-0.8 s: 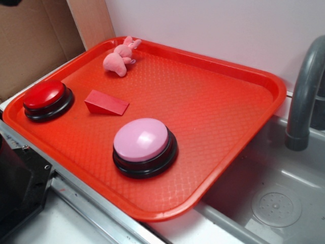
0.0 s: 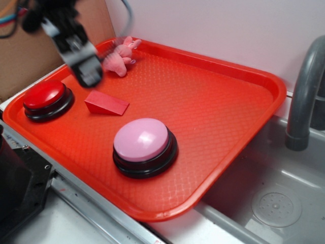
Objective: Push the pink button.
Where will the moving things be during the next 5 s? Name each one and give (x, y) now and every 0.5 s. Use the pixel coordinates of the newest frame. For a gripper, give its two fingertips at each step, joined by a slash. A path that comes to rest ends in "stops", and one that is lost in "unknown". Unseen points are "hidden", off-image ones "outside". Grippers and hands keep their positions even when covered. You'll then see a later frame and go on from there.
robot's right gripper: (81, 65)/(95, 88) (145, 116)/(156, 150) (146, 129)/(159, 160) (133, 113)/(146, 144) (114, 85)/(129, 112) (127, 128)/(145, 157) (157, 126)/(175, 155) (145, 87)/(163, 114) (119, 67)/(139, 91) (97, 49)/(114, 70) (87, 49)/(102, 70)

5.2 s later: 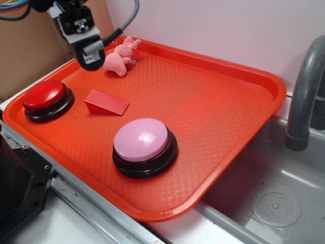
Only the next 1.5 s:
robot's right gripper: (83, 47)/(98, 68) (84, 49)/(99, 71) (79, 48)/(95, 71) (72, 39)/(89, 65)

